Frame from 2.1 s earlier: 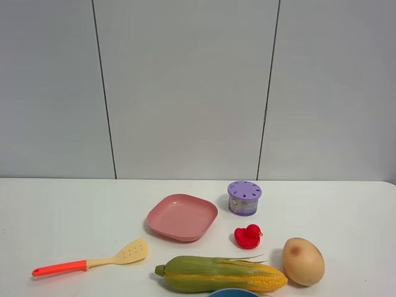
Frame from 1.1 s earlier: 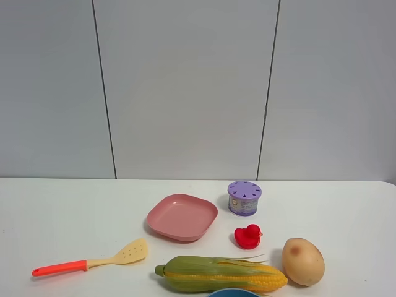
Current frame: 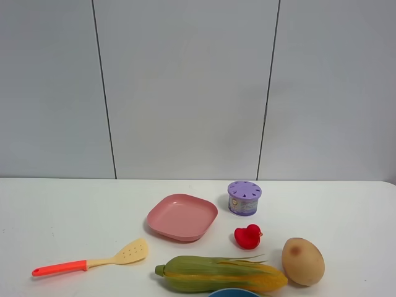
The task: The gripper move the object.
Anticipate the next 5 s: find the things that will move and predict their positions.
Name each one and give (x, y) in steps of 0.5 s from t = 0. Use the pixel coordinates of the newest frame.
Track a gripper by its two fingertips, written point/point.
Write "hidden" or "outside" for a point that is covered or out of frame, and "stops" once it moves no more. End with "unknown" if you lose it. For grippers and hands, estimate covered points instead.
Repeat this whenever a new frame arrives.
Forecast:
black robot gripper: outside (290, 121)/(341, 120) (270, 158)/(320, 157) (251, 178)/(295, 173) (241, 182)/(281, 174) (235, 186)/(273, 174) (228, 192)/(264, 179) (224, 195)/(260, 184) (222, 199)/(259, 188) (220, 204)/(257, 192) (222, 205)/(256, 193)

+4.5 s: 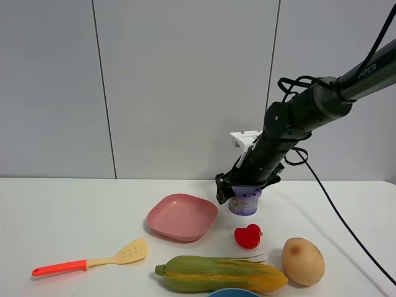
purple air freshener can: (244, 198) (244, 198) (243, 199) (243, 199) (244, 195) (228, 166) (154, 149) (116, 159) (116, 184) (117, 197) (119, 202)
black robot gripper: (220, 204)/(257, 192) (222, 205)/(256, 193) (224, 205)/(255, 195) (225, 206)/(255, 196) (225, 202)/(256, 191) (207, 172)/(241, 161) (131, 157)/(167, 143) (92, 168)/(129, 154) (96, 196)/(129, 180) (98, 210)/(129, 193) (100, 215)/(131, 198)

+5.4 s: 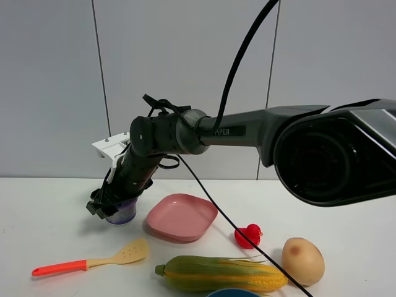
black robot gripper: (101, 218)/(131, 201) (101, 218)/(131, 201) (100, 218)/(134, 199) (89, 150)/(127, 133) (146, 90)/(187, 71) (213, 78)/(256, 60) (343, 124)/(395, 113) outside outside outside outside

